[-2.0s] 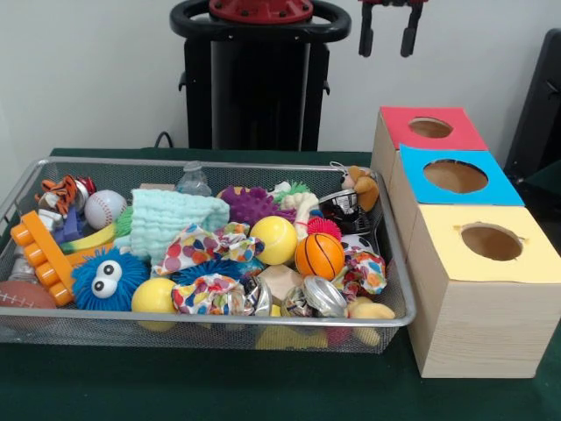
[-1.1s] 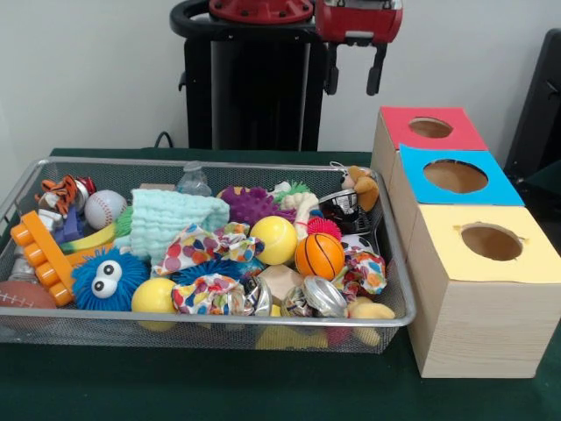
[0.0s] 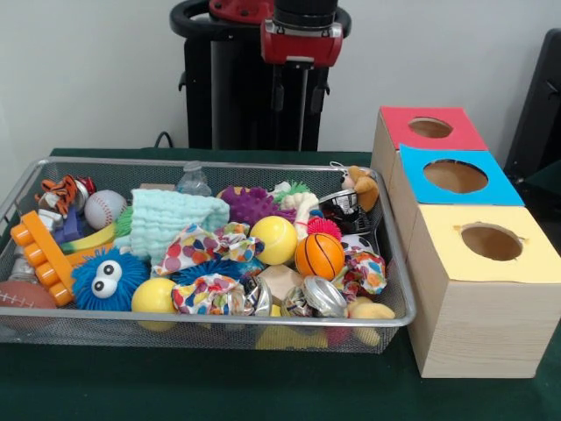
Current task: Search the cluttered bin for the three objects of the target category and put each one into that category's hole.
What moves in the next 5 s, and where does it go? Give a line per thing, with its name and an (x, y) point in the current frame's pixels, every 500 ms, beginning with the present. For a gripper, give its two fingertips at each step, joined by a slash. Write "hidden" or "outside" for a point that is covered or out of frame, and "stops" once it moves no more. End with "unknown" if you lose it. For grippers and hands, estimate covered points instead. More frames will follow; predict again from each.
crushed clear plastic bottle: (194, 186) (194, 186) (194, 186) (194, 186) (194, 186) (194, 186) (193, 186) (185, 186) (181, 189) stops
wooden cube: (156, 198) (156, 198) (156, 198) (156, 198) (156, 198) (156, 198) (156, 198) (147, 198) stops
gripper: (306, 109)/(277, 108) (302, 113)/(274, 112) (287, 117)/(260, 117) (268, 123)/(241, 123) (265, 140)/(237, 141) (255, 154)/(228, 156) (234, 167)/(206, 169) (213, 180)/(185, 181) (208, 184)/(179, 185) (205, 183)/(176, 183) (192, 178)/(162, 178)

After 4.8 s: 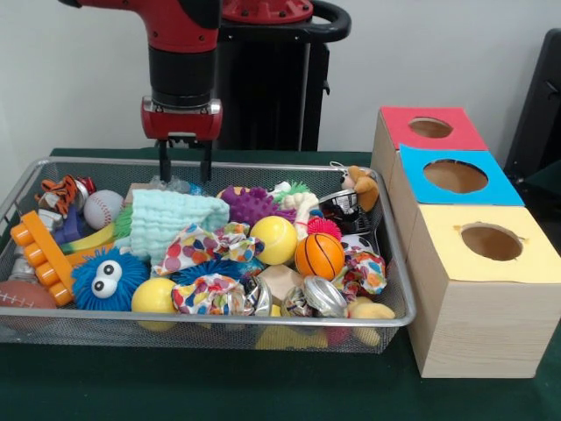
gripper: (198, 180)/(168, 180) (187, 178)/(157, 177) (188, 178)/(159, 178) (188, 179)/(158, 179) (181, 179)/(152, 179) (179, 179)/(150, 179) (178, 185)/(149, 185) (195, 191)/(166, 192) (234, 199)/(205, 201) (224, 198)/(195, 200) (207, 197)/(177, 198)

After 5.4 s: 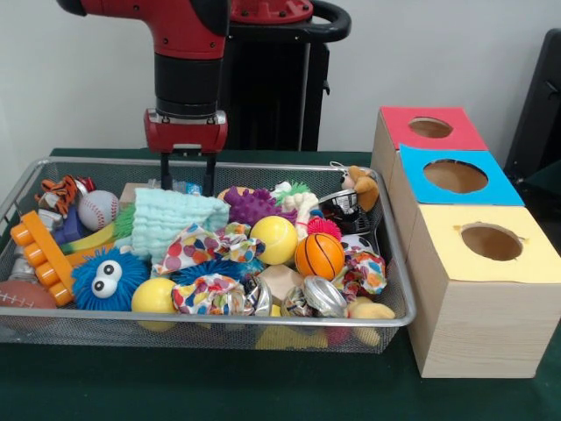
crushed clear plastic bottle: (181, 190) (181, 190) (180, 190) (179, 189) (175, 186) (170, 185) (167, 187) (165, 191) (165, 192) stops
white baseball: (98, 210) (98, 210) (98, 210) (97, 210) (95, 212) (91, 214) stops
wooden cube: (138, 198) (138, 198) (138, 198) (137, 198) (133, 199) (129, 200) stops
gripper: (199, 196)/(170, 197) (194, 194)/(165, 195) (192, 192)/(164, 194) (187, 191)/(159, 193) (179, 184)/(151, 184) (170, 181)/(142, 180) (169, 183)/(141, 182) (168, 192)/(140, 192) (171, 194)/(145, 195) stops

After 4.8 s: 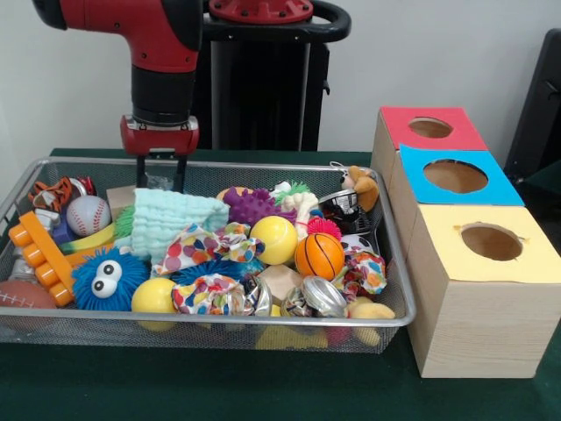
crushed clear plastic bottle: (167, 192) (173, 193) (196, 196) (195, 194) (196, 196) (197, 196) (199, 195) (202, 190) (204, 187) (206, 184) (208, 182)
mint green cloth: (175, 222) (175, 222) (175, 223) (175, 223) (174, 224) (174, 224) (174, 224) (172, 226) (168, 229) stops
gripper: (171, 194)/(146, 196) (176, 193)/(152, 195) (199, 195)/(179, 198) (199, 192)/(178, 196) (205, 196)/(178, 201) (201, 197)/(183, 200) (202, 197)/(189, 199) (203, 194)/(203, 194) (210, 182)/(210, 182) (213, 173)/(213, 173) (214, 174)/(214, 174)

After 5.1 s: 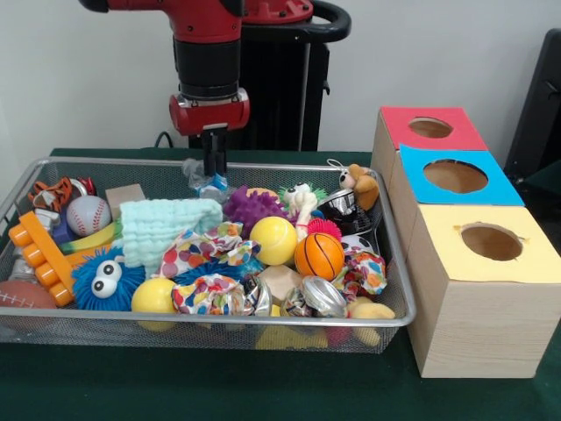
crushed clear plastic bottle: (209, 182) (213, 173) (204, 183) (202, 199) stops
gripper: (215, 174)/(215, 174) (222, 176)/(222, 176) (235, 174)/(235, 174) (236, 163)/(236, 163) (248, 158)/(216, 162) (251, 160)/(220, 164) (248, 168)/(219, 173) (228, 173)/(199, 178) (226, 172)/(198, 179) (250, 177)/(225, 187) (272, 182)/(247, 193)

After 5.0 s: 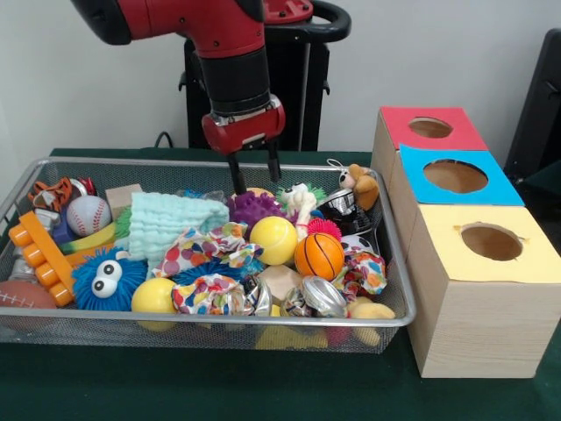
mint green cloth: (174, 226) (174, 226) (174, 226) (174, 226) (174, 226) (174, 226) (174, 226) (174, 226) (179, 225) (187, 225) (182, 227)
gripper: (271, 182)/(247, 192) (283, 186)/(260, 198) (277, 190)/(257, 204) (272, 190)/(254, 206) (273, 187)/(255, 203) (267, 175)/(249, 192) (247, 178)/(227, 194) (234, 184)/(213, 200) (238, 193)/(220, 209) (246, 198)/(229, 215) (234, 193)/(215, 209)

